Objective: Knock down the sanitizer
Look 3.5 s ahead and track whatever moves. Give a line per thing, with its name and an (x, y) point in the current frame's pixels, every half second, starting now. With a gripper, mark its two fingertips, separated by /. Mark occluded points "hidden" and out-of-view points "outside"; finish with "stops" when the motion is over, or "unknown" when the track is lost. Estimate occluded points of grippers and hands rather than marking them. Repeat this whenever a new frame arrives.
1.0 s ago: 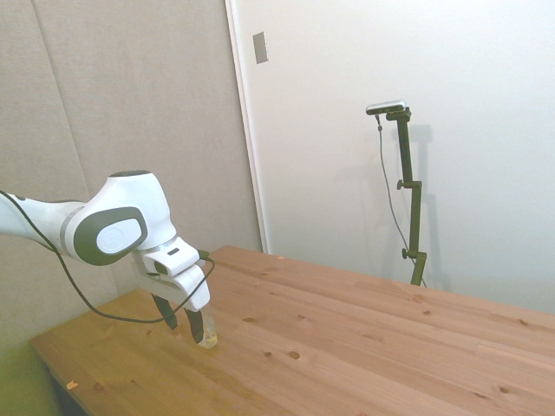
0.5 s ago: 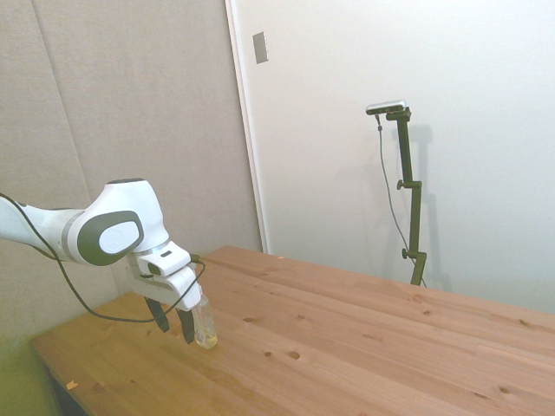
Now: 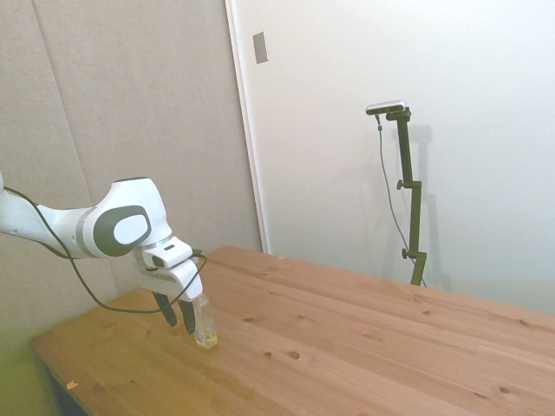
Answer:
clear sanitizer bottle: (203, 317) (203, 317) (215, 309) (245, 316) stops
gripper: (193, 327)/(174, 320) (193, 321)/(182, 317) (200, 311)/(199, 310) (223, 296)/(223, 296) (238, 290)/(238, 290) (235, 288)/(235, 288) (227, 289)/(220, 287) (212, 304)/(196, 297)

